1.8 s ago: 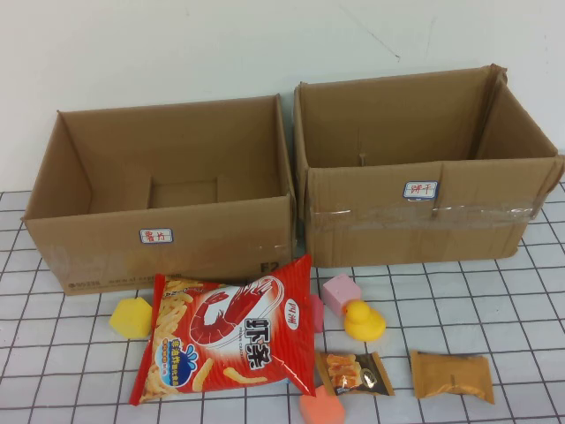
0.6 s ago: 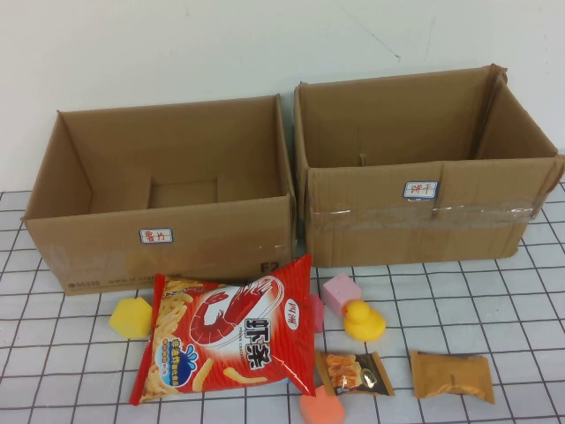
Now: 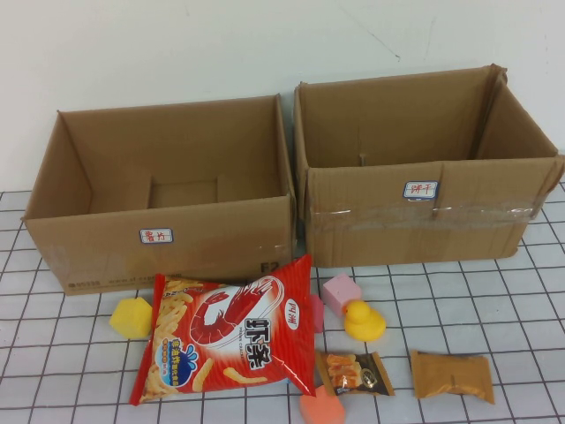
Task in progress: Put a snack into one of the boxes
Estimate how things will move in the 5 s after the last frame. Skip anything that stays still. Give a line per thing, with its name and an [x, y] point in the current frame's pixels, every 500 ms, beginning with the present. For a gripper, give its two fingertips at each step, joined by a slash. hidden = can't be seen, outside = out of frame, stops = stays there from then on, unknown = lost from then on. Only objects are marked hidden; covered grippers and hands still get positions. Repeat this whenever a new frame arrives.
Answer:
red shrimp chips bag: [228, 334] [228, 334] [228, 334] [228, 334] [228, 334] [228, 334] [228, 334] [228, 334] [225, 333] [218, 331] [216, 330]
robot's left gripper: outside outside outside [34, 354]/[34, 354] [164, 332]/[165, 332] [196, 336]/[200, 337] [273, 330]/[307, 376] [250, 312]/[295, 330] [272, 321]/[314, 337] [257, 318]/[287, 333] [262, 273]/[263, 273]

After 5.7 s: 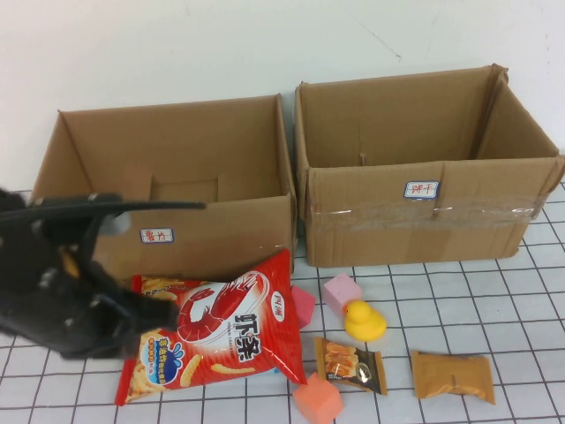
red shrimp chips bag: [213, 329] [213, 329] [214, 328] [216, 327] [221, 329] [232, 329] [258, 341] [263, 200] [199, 71] [160, 145] [150, 187]
dark pink foam cube: [298, 307] [298, 307] [298, 306] [298, 306] [303, 306] [311, 307] hidden [323, 334] stops
orange foam cube: [318, 398] [318, 398] [318, 398] [318, 398] [320, 400] [322, 404] [336, 415] [322, 412] [318, 416] stops
robot's left gripper: [135, 345]/[136, 345] [114, 329]/[114, 329] [110, 337]/[151, 326] [134, 339]/[172, 326] [153, 338]/[187, 322] [181, 335]/[192, 327] [206, 334]/[209, 331] [205, 228]/[208, 224] [152, 58]/[156, 55] [107, 96]/[125, 93] [97, 82]/[127, 79]

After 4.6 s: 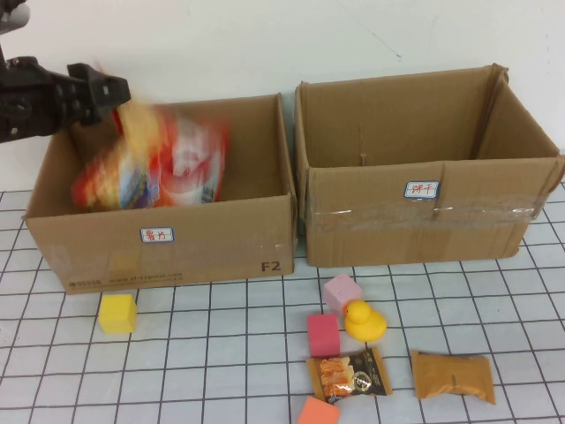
red shrimp chips bag: [154, 170] [148, 191] stops
brown snack packet: [452, 375] [452, 375] [452, 375] [452, 375] [451, 374] [448, 366] [431, 355] [386, 249] hidden hidden hidden
robot's left gripper: [92, 97]/[126, 91] [95, 62]/[110, 62] [75, 198]/[76, 198] [61, 268]/[62, 268] [56, 334]/[56, 334] [53, 350]/[53, 350] [52, 349]/[53, 349] [53, 348]/[53, 348] [55, 347]/[55, 347] [58, 352]/[58, 352] [60, 352]/[60, 352]
robot's right gripper: outside outside outside [480, 370]/[480, 350] [469, 393]/[460, 339] [454, 389]/[450, 357] [438, 379]/[434, 351] [390, 297]/[385, 272] [352, 99]/[362, 70] [348, 123]/[370, 93] [395, 157]/[395, 156]

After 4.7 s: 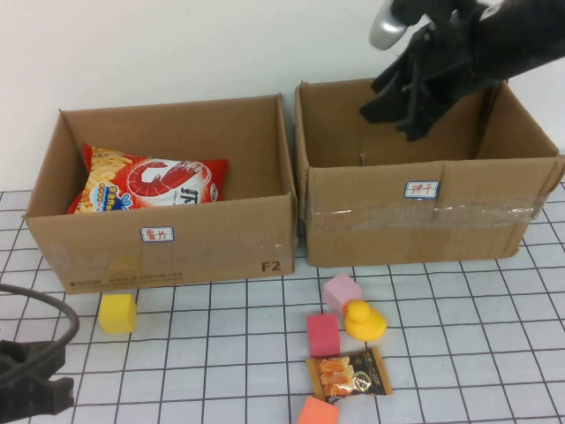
black and orange biscuit packet: [349, 375] [349, 375] [349, 375] [349, 375] [349, 376] [350, 383] [349, 330] [347, 262] [345, 195] [394, 103] hidden
robot's left gripper: [58, 352]/[58, 352] [65, 351]/[65, 351] [65, 349]/[65, 349] [64, 354]/[64, 354] [63, 353]/[63, 353] [64, 352]/[64, 352] [64, 351]/[64, 351] [63, 350]/[64, 350] [64, 349]/[64, 349] [65, 349]/[65, 349] [55, 340]/[55, 340]
robot's right gripper: [366, 116]/[376, 97] [404, 210]/[404, 210] [394, 370]/[394, 369] [350, 408]/[335, 371] [353, 393]/[334, 347] [360, 412]/[342, 368] [353, 397]/[340, 362] [349, 374]/[338, 342] [347, 228]/[338, 192] [402, 109]/[422, 77] [444, 74]/[461, 58]

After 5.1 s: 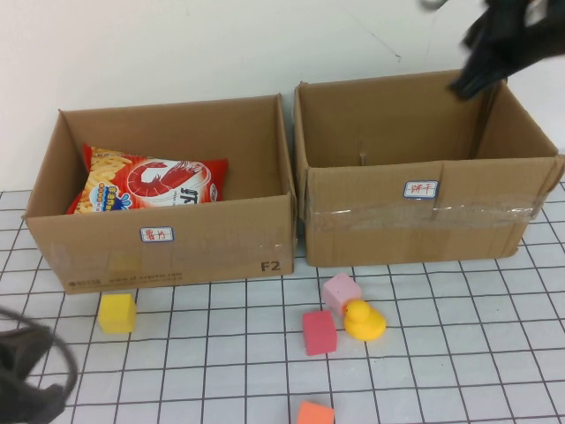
robot's left gripper: [43, 336]/[43, 336] outside outside outside [8, 365]/[8, 365] outside outside outside outside stops
robot's right gripper: [476, 43]/[482, 38] outside outside outside outside outside outside outside outside outside outside

